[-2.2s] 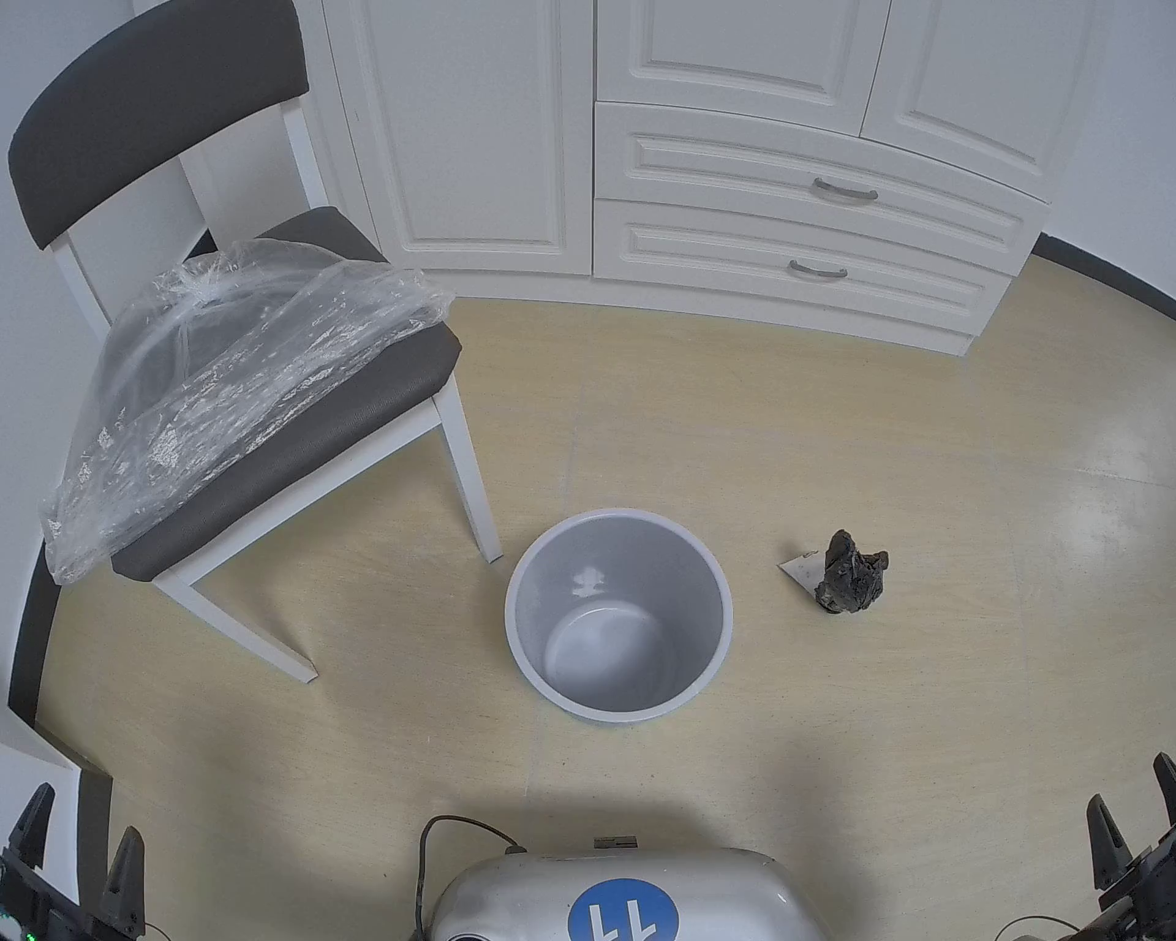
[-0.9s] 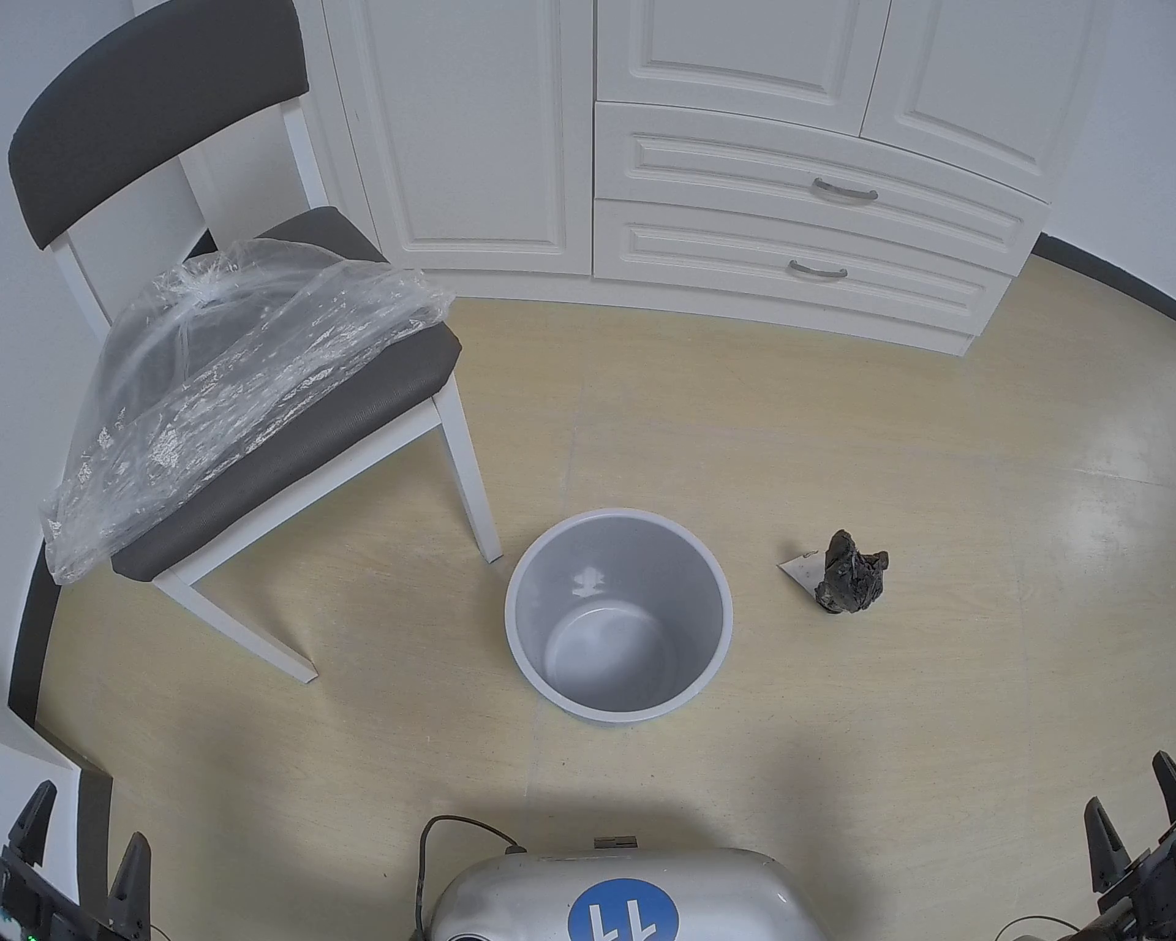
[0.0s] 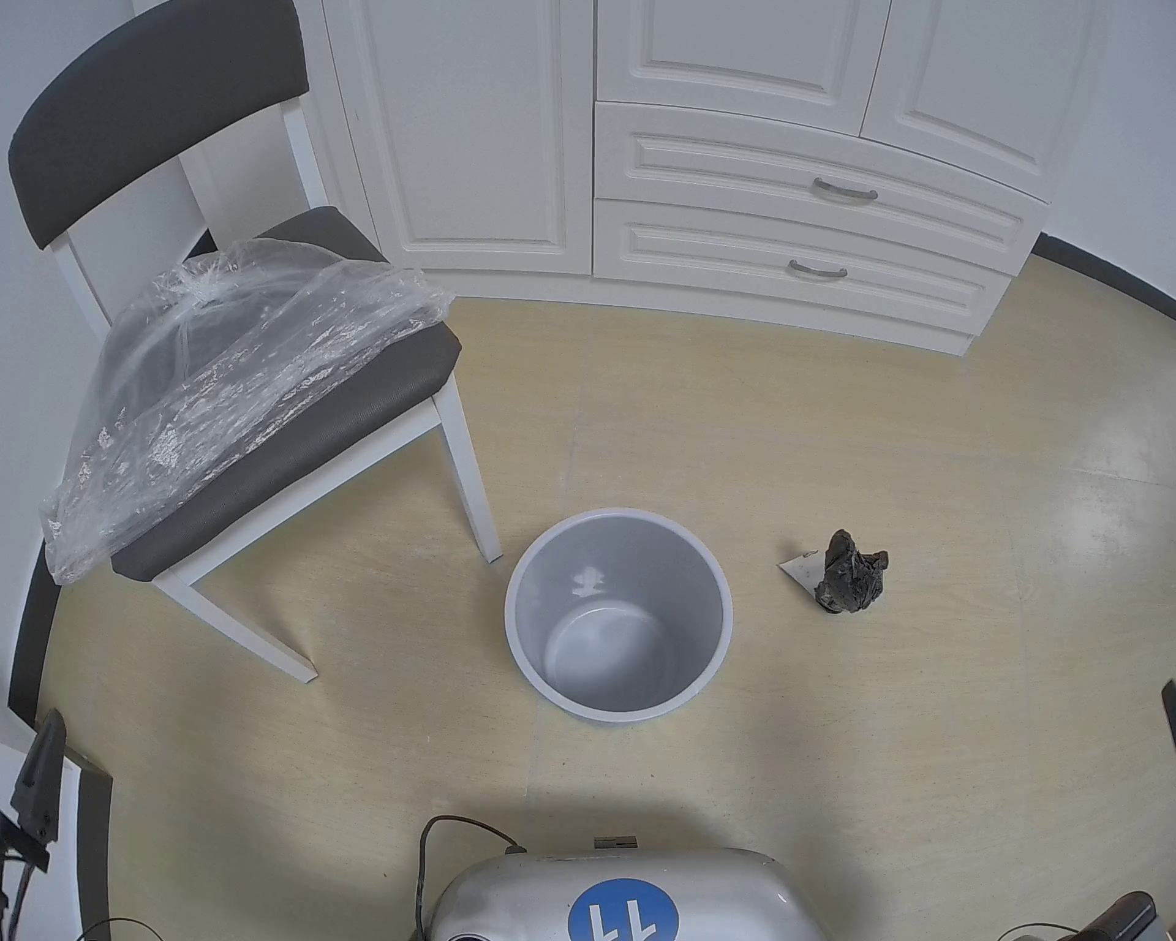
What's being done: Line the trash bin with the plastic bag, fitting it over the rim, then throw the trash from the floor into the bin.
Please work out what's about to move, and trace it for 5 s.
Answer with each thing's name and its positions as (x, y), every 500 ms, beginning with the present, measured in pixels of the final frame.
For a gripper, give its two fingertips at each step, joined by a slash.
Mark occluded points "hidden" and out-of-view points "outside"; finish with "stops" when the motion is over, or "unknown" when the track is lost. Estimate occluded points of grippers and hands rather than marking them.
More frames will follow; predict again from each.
clear plastic bag: (222, 379) (222, 379) (222, 379) (223, 376) (223, 373) (222, 369) (222, 369) (222, 369) (223, 368) (231, 354) (237, 346)
robot's left gripper: outside/(56, 711) outside/(76, 600) (23, 496)/(105, 548) (43, 500)/(122, 548) (37, 482)/(114, 525) (3, 444)/(77, 480) (15, 484)/(92, 523) (25, 497)/(100, 536) (27, 498)/(101, 536) (19, 452)/(92, 481) (28, 440)/(103, 461)
robot's right gripper: (1169, 685)/outside (1119, 425)/(1165, 461) (1037, 379)/(1097, 413) (1028, 379)/(1089, 411) (1007, 398)/(1071, 429) (1004, 397)/(1068, 428) (1005, 402)/(1070, 431) (1007, 401)/(1071, 430) (1009, 398)/(1073, 429) (1022, 389)/(1085, 422) (1026, 386)/(1088, 419)

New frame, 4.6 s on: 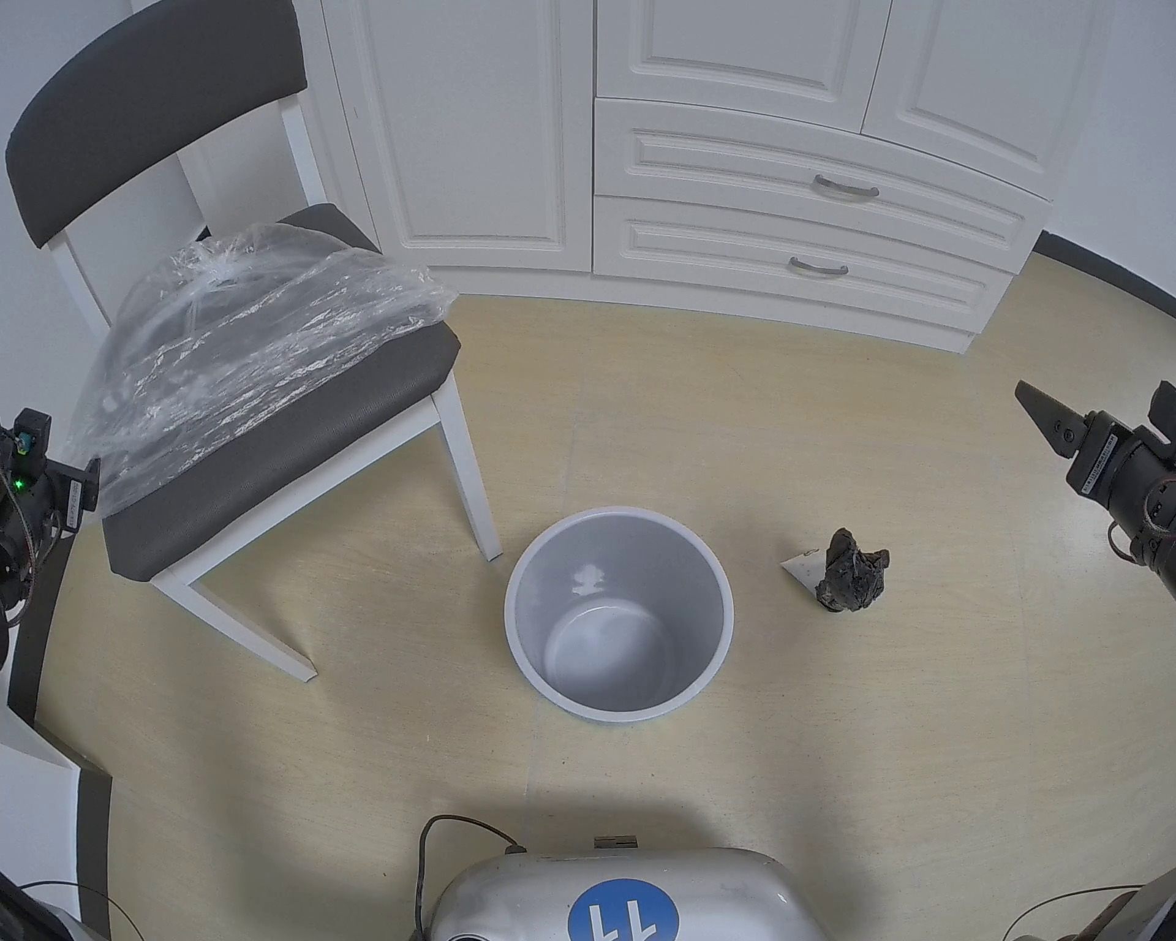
clear plastic bag: (233, 351) (238, 344) (243, 338) (248, 331) (248, 328) (248, 330) (267, 322) (308, 317) (360, 312) (399, 294) (412, 324)
robot's left gripper: (16, 439)/(91, 463) (34, 446)/(109, 468) (37, 429)/(112, 459) (31, 395)/(107, 420) (34, 395)/(111, 419) (70, 408)/(74, 409) (102, 391)/(107, 392) (244, 334)/(250, 334) (306, 282)/(313, 281) (306, 226)/(313, 224) (310, 191)/(317, 188)
robot's right gripper: (1023, 388)/(1086, 421) (1027, 386)/(1088, 419) (1027, 383)/(1088, 417) (1028, 380)/(1090, 414) (1031, 373)/(1092, 409) (1030, 374)/(1090, 409) (984, 356)/(1052, 385) (890, 401)/(975, 414) (744, 517)/(851, 498) (657, 528)/(767, 530) (613, 474)/(720, 504)

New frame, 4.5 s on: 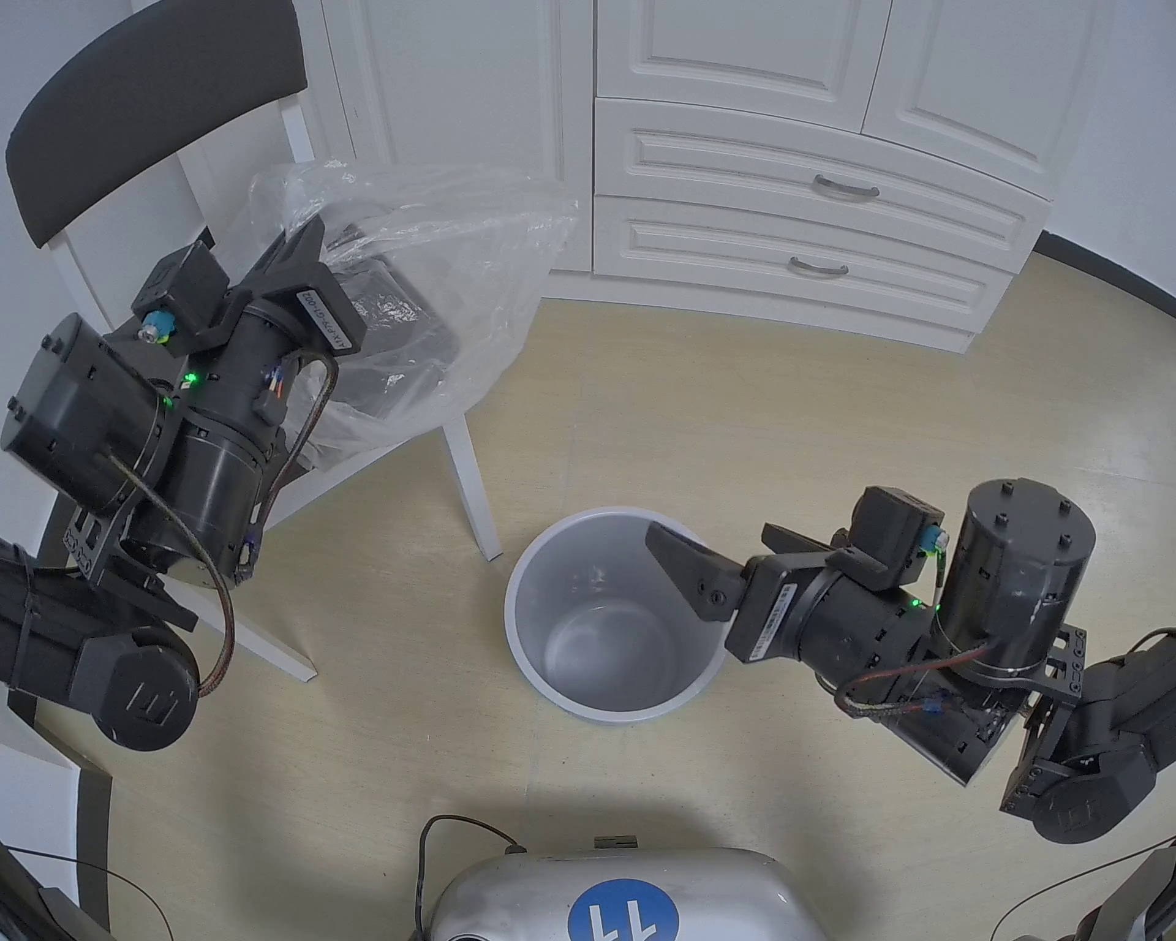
clear plastic bag: (399, 294) (412, 324) (426, 354) (439, 384) (445, 409) (451, 433) (449, 445) (440, 447) (432, 450) (445, 454) (478, 470)
robot's left gripper: (306, 226)/(313, 224) (310, 191)/(317, 188) (334, 234)/(343, 232) (341, 264)/(350, 262) (340, 243)/(348, 242) (322, 213)/(330, 211) (319, 196)/(327, 194) (308, 180)/(316, 177) (298, 176)/(305, 172) (295, 177)/(302, 173) (327, 245)/(335, 244)
robot's right gripper: (657, 528)/(767, 530) (613, 474)/(720, 504) (619, 482)/(723, 512) (635, 462)/(729, 502) (626, 479)/(720, 516) (616, 500)/(711, 533) (615, 472)/(705, 516) (628, 435)/(708, 486) (638, 405)/(711, 462) (655, 422)/(699, 456) (683, 439)/(687, 442)

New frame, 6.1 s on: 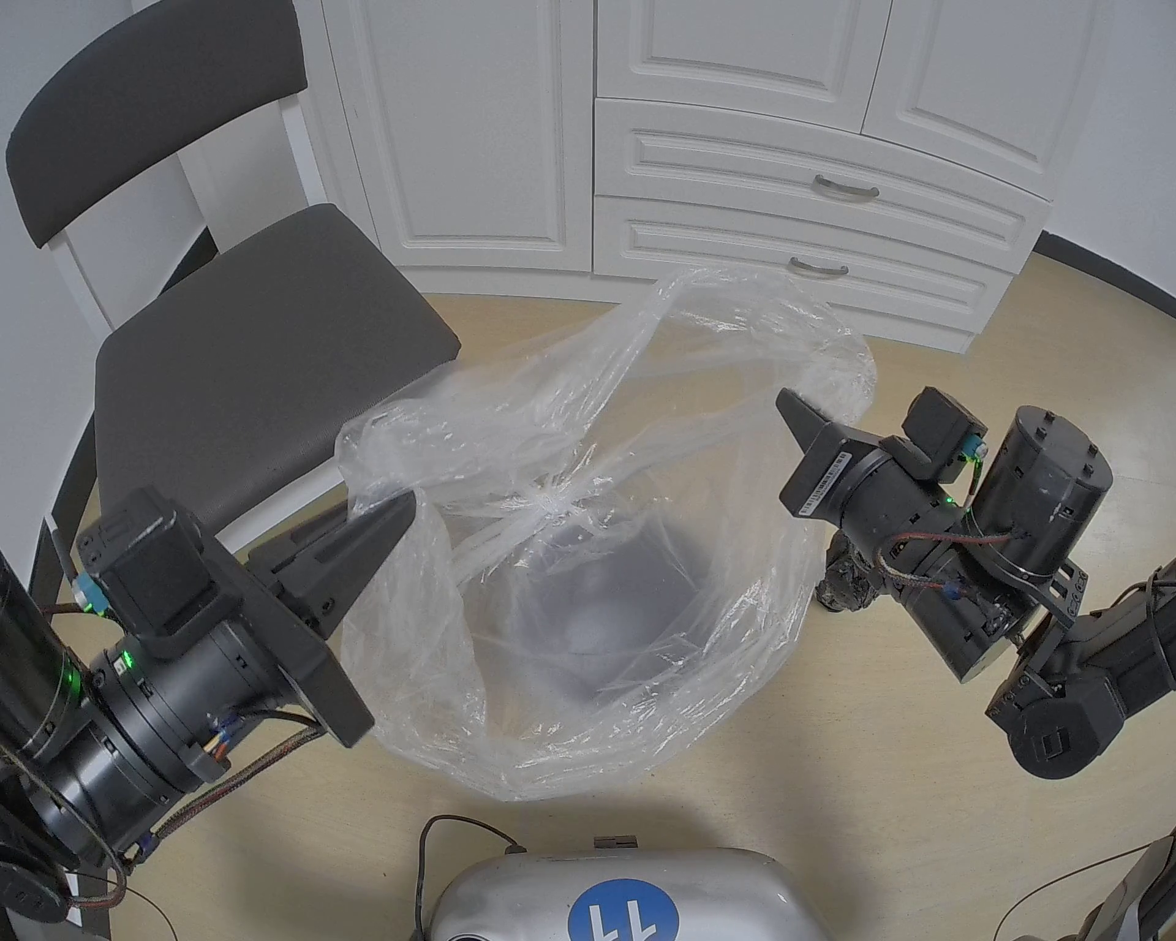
clear plastic bag: (599, 533) (605, 540) (586, 555) (576, 572) (566, 589) (560, 593) (559, 579) (563, 565) (576, 554) (579, 550) (596, 567)
robot's left gripper: (399, 497)/(407, 501) (353, 490)/(360, 493) (283, 461)/(289, 464) (272, 462)/(278, 465) (279, 470)/(285, 473) (262, 463)/(268, 466) (259, 466)/(265, 468) (247, 461)/(253, 464) (242, 466)/(248, 469) (240, 469)/(246, 471) (263, 472)/(269, 476)
robot's right gripper: (785, 397)/(790, 399) (828, 433)/(833, 432) (874, 491)/(880, 488) (885, 540)/(891, 537) (868, 579)/(874, 575) (861, 590)/(866, 586) (888, 572)/(893, 568) (908, 565)/(914, 562) (920, 580)/(925, 576) stops

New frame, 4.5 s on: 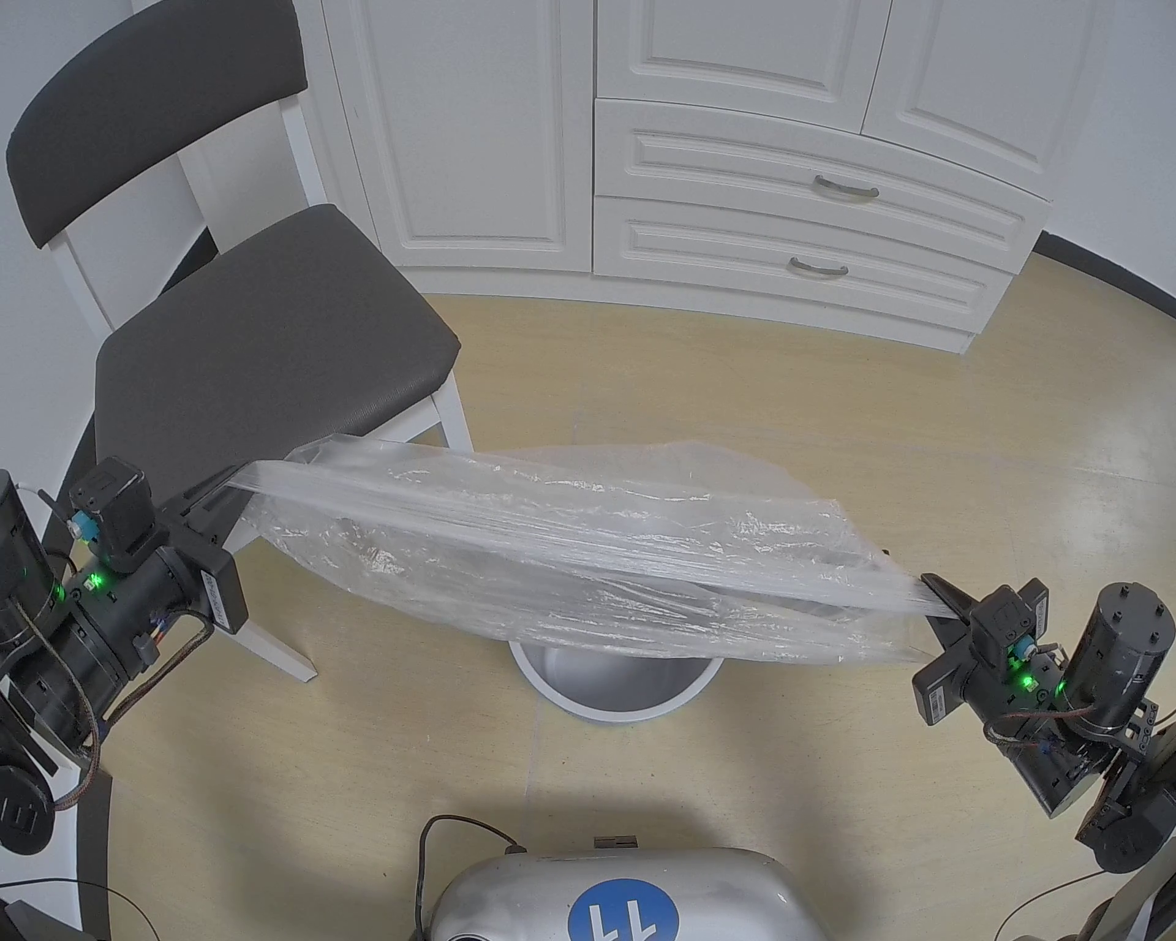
clear plastic bag: (579, 550) (596, 567) (612, 584) (621, 603) (619, 610) (616, 581) (626, 578) (632, 568) (607, 616) (616, 651) (611, 636)
robot's left gripper: (240, 469)/(246, 471) (263, 472)/(269, 476) (288, 483)/(295, 486) (308, 502)/(315, 505) (317, 504)/(323, 508) (347, 428)/(355, 431) (429, 459)/(437, 462) (462, 441)/(470, 443) (469, 442)/(477, 444) (489, 463)/(496, 465) (494, 460)/(501, 462)
robot's right gripper: (927, 583)/(932, 580) (924, 575)/(930, 572) (915, 572)/(921, 569) (907, 581)/(912, 577) (900, 584)/(906, 580) (883, 562)/(888, 559) (834, 542)/(840, 539) (792, 513)/(798, 511) (774, 588)/(780, 586) (770, 607)/(776, 606) (759, 585)/(765, 584)

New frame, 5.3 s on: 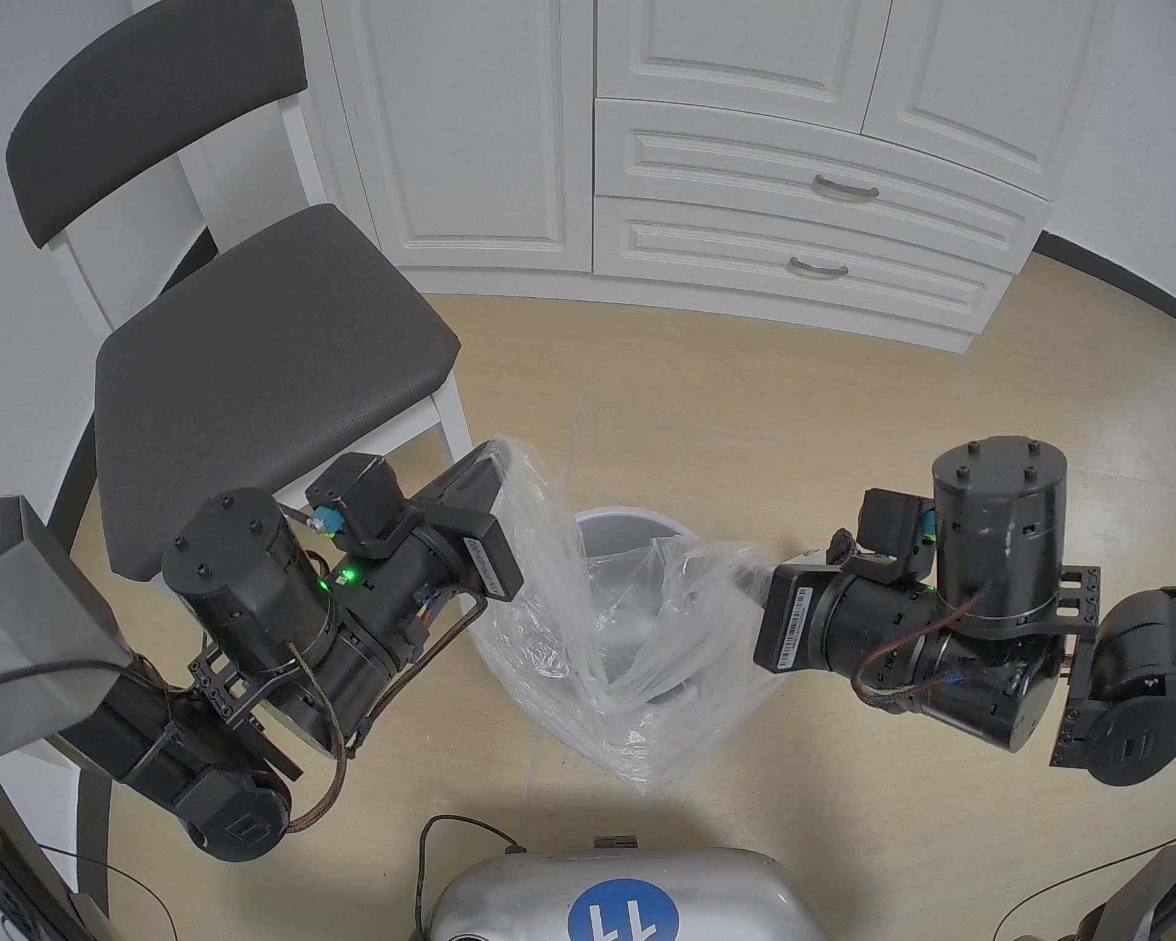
clear plastic bag: (608, 627) (611, 622) (610, 621) (616, 619) (639, 615) (639, 621) (651, 622) (653, 624) (651, 640) (657, 654) (665, 667)
robot's left gripper: (494, 452)/(501, 452) (509, 454)/(515, 455) (521, 474)/(527, 474) (525, 463)/(530, 462) (557, 479)/(562, 478) (536, 503)/(541, 502) (535, 499)/(540, 497) (533, 521)/(537, 519) (494, 554)/(499, 554) (453, 587)/(458, 588) (441, 619)/(446, 621)
robot's right gripper: (742, 575)/(748, 576) (727, 567)/(733, 567) (713, 581)/(718, 581) (715, 576)/(720, 576) (747, 563)/(751, 564) (752, 564)/(756, 565) (767, 554)/(771, 555) (784, 543)/(788, 543) (788, 567)/(792, 567) (850, 597)/(854, 595) (877, 643)/(881, 640)

